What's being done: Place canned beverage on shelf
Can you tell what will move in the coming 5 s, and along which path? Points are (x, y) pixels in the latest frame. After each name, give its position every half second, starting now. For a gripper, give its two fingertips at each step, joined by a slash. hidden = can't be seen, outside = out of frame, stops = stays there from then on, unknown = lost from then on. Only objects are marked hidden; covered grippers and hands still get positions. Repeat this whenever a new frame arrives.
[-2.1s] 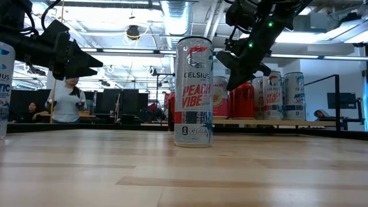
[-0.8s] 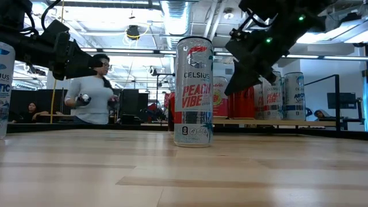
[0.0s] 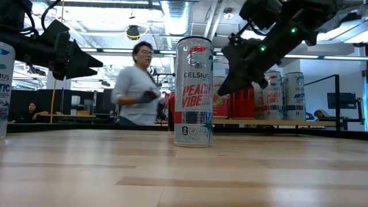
robot's right gripper: (218, 95)/(218, 95) (218, 97)/(218, 97) (216, 96)/(216, 96) (213, 90)/(213, 90) (199, 64)/(199, 64) (182, 23)/(182, 24) (167, 29)/(167, 29) (158, 57)/(162, 58) (159, 74)/(164, 73) (164, 83)/(168, 80) (170, 85)/(170, 85)

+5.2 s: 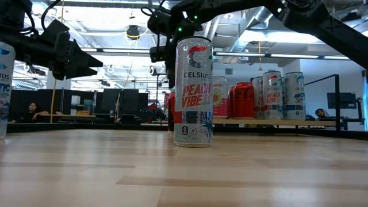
red Coca-Cola can: (180, 112) (180, 112) (182, 112) hidden hidden (211, 111) stops
robot's right gripper: (171, 88)/(171, 88) (176, 94)/(176, 94) (177, 95)/(177, 95) (175, 95)/(175, 95) (187, 95)/(186, 95) (200, 80)/(200, 80) (205, 36)/(205, 36) (211, 22)/(211, 23) (203, 45)/(204, 46) (202, 50)/(214, 57) (211, 78)/(226, 80)

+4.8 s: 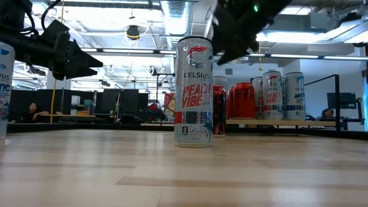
red Coca-Cola can: (211, 111) (211, 111) (211, 111) (211, 111) (210, 111) (225, 94) (250, 78) (264, 85) (259, 99) (248, 105) (242, 110)
robot's right gripper: (203, 58)/(218, 63) (207, 71)/(223, 78) (205, 72)/(221, 79) (199, 87)/(216, 92) (195, 91)/(212, 95) (202, 86)/(214, 91) (240, 48)/(249, 58) (245, 64)/(262, 69) (240, 77)/(256, 82) (235, 75)/(250, 79) (229, 57)/(244, 63)

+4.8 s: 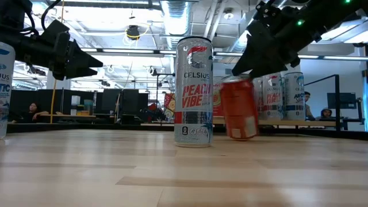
red Coca-Cola can: (240, 108) (245, 115) (250, 122) (252, 125) (248, 122) (246, 103) (261, 72) (269, 74) (266, 105) (277, 109) (277, 110)
robot's right gripper: (232, 73)/(249, 77) (232, 43)/(245, 55) (251, 85)/(266, 95) (249, 120)/(266, 122) (253, 143)/(271, 141) (249, 126)/(260, 121) (283, 59)/(282, 64) (291, 69)/(295, 76) (285, 92)/(288, 97) (284, 90)/(286, 95) (269, 67)/(274, 70)

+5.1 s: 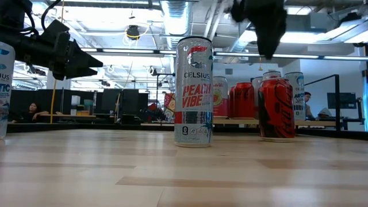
red Coca-Cola can: (277, 110) (277, 110) (277, 110) (277, 110) (277, 110) (277, 110) (274, 110) (274, 106) (272, 101) (262, 90) (256, 90)
robot's right gripper: (264, 59)/(271, 62) (267, 61)/(277, 65) (260, 63)/(272, 69) (262, 66)/(277, 70) (263, 77)/(282, 81) (263, 82)/(281, 86) (261, 84)/(278, 88) (262, 81)/(277, 84) (258, 74)/(273, 76) (250, 66)/(263, 67) (242, 72)/(254, 73)

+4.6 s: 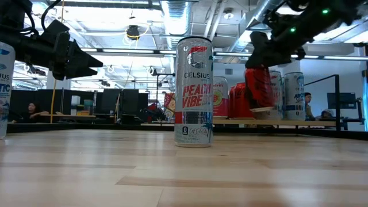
red Coca-Cola can: (259, 87) (254, 91) (249, 95) stops
robot's right gripper: (246, 65)/(259, 66) (242, 74)/(254, 75) (239, 78)/(251, 80) (239, 79)/(251, 80) (239, 80)/(253, 81) (236, 77)/(252, 78) (218, 36)/(233, 41) outside/(187, 3) outside/(200, 15) (182, 11)/(202, 31) (177, 36)/(200, 49)

